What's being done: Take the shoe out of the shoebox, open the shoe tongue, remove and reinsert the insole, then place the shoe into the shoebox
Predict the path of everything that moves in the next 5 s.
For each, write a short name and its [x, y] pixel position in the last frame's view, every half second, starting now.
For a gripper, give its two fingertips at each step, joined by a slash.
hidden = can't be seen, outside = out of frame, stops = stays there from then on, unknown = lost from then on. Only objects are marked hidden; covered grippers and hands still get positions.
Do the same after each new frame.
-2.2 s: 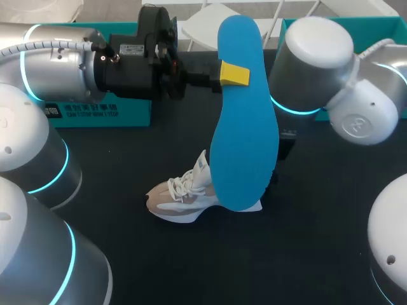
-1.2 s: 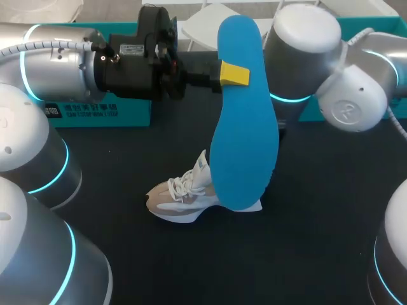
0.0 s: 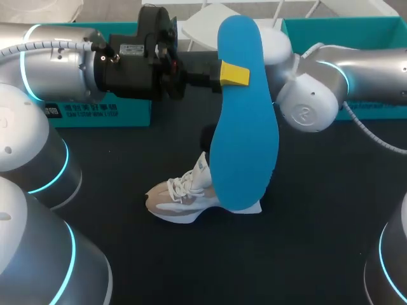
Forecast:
white and beige sneaker: [205, 194] [208, 186] [211, 178] [216, 177] [221, 179] [227, 180] [227, 182] stops
robot's right gripper: [230, 182]/[230, 177] [232, 186]/[233, 185] [236, 185]/[237, 184] [242, 185]/[243, 185] [247, 196]/[249, 196] [247, 200]/[248, 200] [246, 201]/[247, 201] [234, 191]/[254, 194] [248, 178]/[269, 182] [253, 149]/[270, 163] [279, 128]/[286, 150]

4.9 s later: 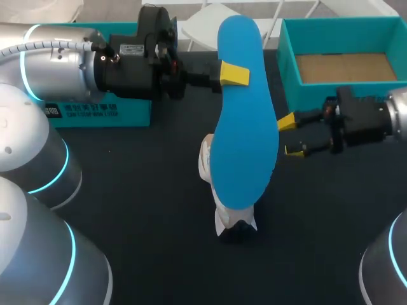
blue and black insole: [244, 121] [244, 121] [233, 113] [225, 99] [225, 111] [222, 118] [218, 122] [219, 125] [225, 124] [233, 126] [241, 129]
robot's left gripper: [249, 81]/[249, 80] [249, 81]/[249, 80] [240, 90]/[240, 90] [227, 93]/[227, 94] [232, 104]/[232, 106] [218, 124]/[218, 127] [218, 135]/[218, 137] [215, 136]/[215, 138] [225, 141]/[225, 142] [236, 141]/[235, 142] [248, 149]/[248, 150]
robot's right gripper: [277, 131]/[284, 152] [281, 123]/[288, 145] [281, 123]/[287, 145] [281, 123]/[287, 145] [281, 123]/[288, 145] [281, 123]/[288, 145] [281, 123]/[288, 145] [277, 122]/[283, 144] [262, 117]/[262, 141] [253, 113]/[252, 128] [247, 113]/[246, 122]

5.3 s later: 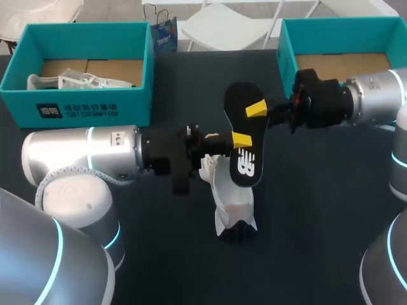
blue and black insole: [245, 132] [248, 133] [251, 137] [251, 145] [249, 149] [247, 149] [246, 149] [245, 147] stops
robot's left gripper: [251, 145]/[250, 146] [253, 148]/[252, 154] [230, 140]/[225, 166] [212, 126]/[198, 158] [212, 125]/[186, 156] [224, 117]/[192, 145] [241, 110]/[203, 133] [260, 118]/[218, 131] [266, 124]/[224, 129] [266, 125]/[225, 127] [272, 122]/[229, 128]
robot's right gripper: [246, 116]/[246, 123] [247, 120]/[247, 121] [252, 126]/[252, 127] [251, 137]/[251, 138] [249, 140]/[249, 141] [246, 140]/[246, 141] [243, 139]/[243, 140] [243, 138]/[243, 139] stops

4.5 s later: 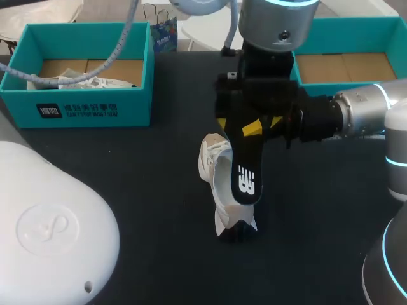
blue and black insole: [245, 146] [247, 145] [247, 145] [247, 145] [248, 147] [249, 147] [249, 148] [244, 150] [238, 151] stops
robot's left gripper: [266, 125]/[225, 127] [272, 122]/[229, 128] [251, 120]/[208, 130] [235, 118]/[197, 133] [227, 114]/[197, 135] [218, 111]/[198, 135] [214, 113]/[205, 138] [215, 116]/[209, 141] [231, 115]/[227, 134] [240, 123]/[238, 133] [243, 125]/[242, 133]

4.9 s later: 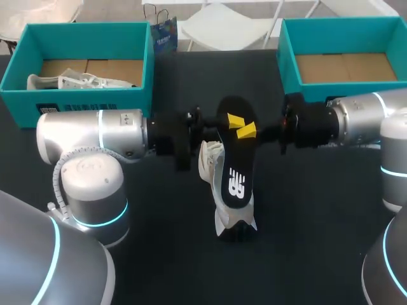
blue and black insole: [237, 149] [237, 149] [234, 152] [225, 165] [206, 155] [206, 155] [206, 156] [206, 156] [208, 163] [213, 183] [216, 205]
robot's left gripper: [244, 126]/[242, 133] [243, 129]/[242, 131] [239, 130]/[239, 131] [234, 145]/[235, 148] [221, 143]/[221, 146] [221, 143]/[222, 145] [221, 143]/[221, 145] [221, 143]/[221, 145] [221, 143]/[221, 145] [229, 167]/[229, 170] [225, 192]/[226, 195]
robot's right gripper: [237, 139]/[237, 140] [237, 139]/[237, 140] [247, 137]/[247, 150] [273, 131]/[276, 144] [272, 135]/[279, 137] [268, 144]/[272, 134] [278, 158]/[270, 131] [279, 170]/[270, 135] [278, 171]/[266, 135] [277, 182]/[268, 146] [275, 202]/[269, 167]

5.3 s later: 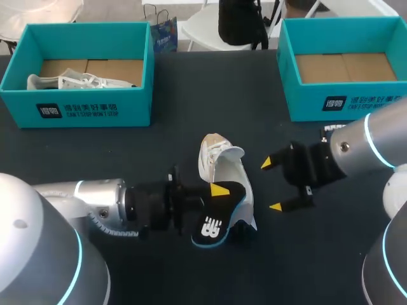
blue and black insole: [219, 212] [224, 210] [231, 208] [235, 210] [233, 203] [232, 198] [233, 194] [233, 191] [230, 192] [228, 186] [229, 182]
robot's left gripper: [229, 196]/[229, 199] [234, 194]/[234, 197] [242, 194]/[242, 197] [245, 199]/[245, 201] [243, 193]/[243, 196] [233, 188]/[234, 191] [237, 178]/[237, 190] [240, 179]/[240, 192] [237, 195]/[237, 197] [233, 187]/[233, 189] [236, 176]/[237, 190]
robot's right gripper: [273, 207]/[265, 173] [263, 202]/[255, 168] stops

